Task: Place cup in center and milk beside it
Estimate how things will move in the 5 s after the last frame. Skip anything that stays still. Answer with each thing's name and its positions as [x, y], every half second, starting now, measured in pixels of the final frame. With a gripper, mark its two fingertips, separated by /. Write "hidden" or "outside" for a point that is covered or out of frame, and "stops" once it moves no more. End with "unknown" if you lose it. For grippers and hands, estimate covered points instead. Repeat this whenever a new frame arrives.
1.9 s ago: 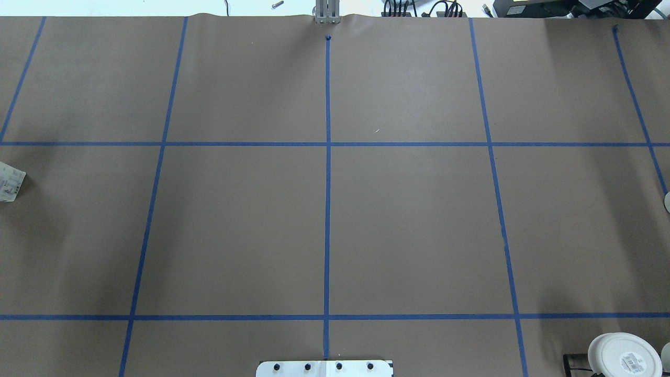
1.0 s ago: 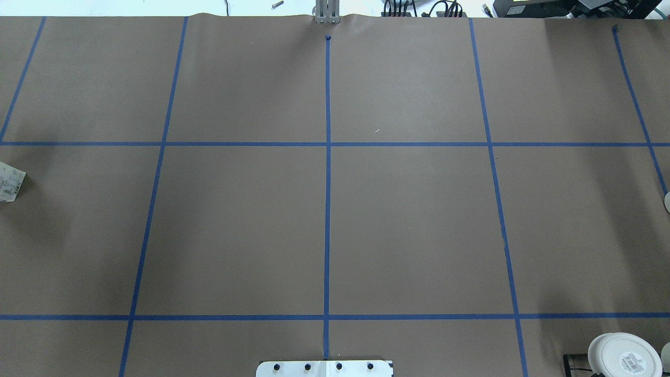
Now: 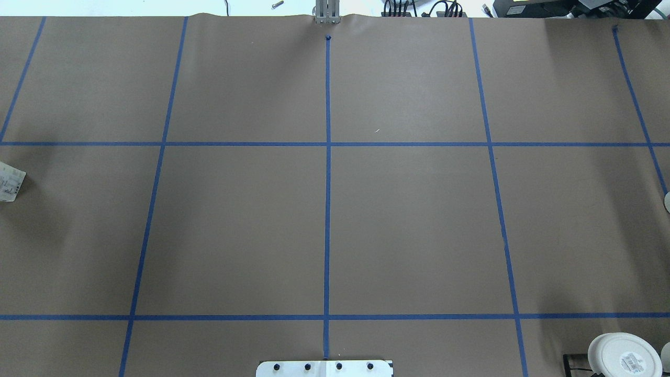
white mug: [668, 202] [668, 202] [668, 202] [662, 181] [653, 140] [565, 139] [464, 144] [364, 156] [331, 197] [326, 205] [325, 208]
robot's right gripper: outside outside outside outside outside [583, 100]/[585, 100] [451, 128]/[453, 128] [375, 164]/[376, 164] [348, 202]/[350, 202] [335, 206]/[346, 210] [330, 158]/[371, 169]

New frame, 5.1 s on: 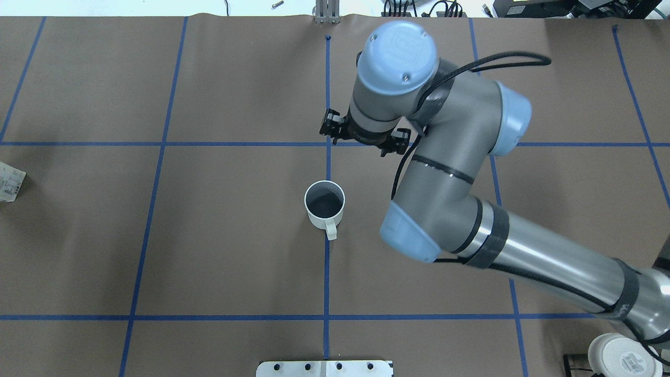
blue and white milk carton: [6, 180] [6, 180] [6, 180] [6, 180] [6, 180] [6, 181] [6, 181] [40, 166] [77, 149] [180, 155] [259, 190]
robot's left gripper: outside outside outside outside outside outside outside outside [22, 138]/[42, 137] [163, 145]/[186, 143] [253, 181]/[276, 180]
robot's right gripper: [342, 140]/[385, 151] [470, 80]/[514, 80] [634, 93]/outside outside outside stops

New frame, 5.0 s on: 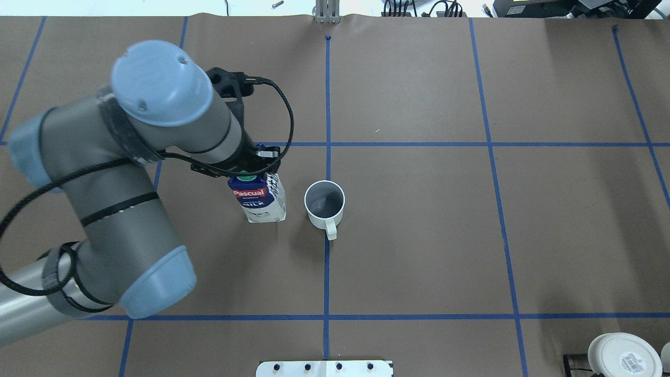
white mug: [325, 207] [329, 206] [339, 207] stops
blue and white milk carton: [258, 190] [285, 201] stops
robot's left gripper: [251, 180]/[273, 179] [272, 190]/[295, 188] [263, 187]/[303, 186] [241, 161]/[290, 159] [125, 108]/[174, 118] outside/[37, 124] outside outside stops

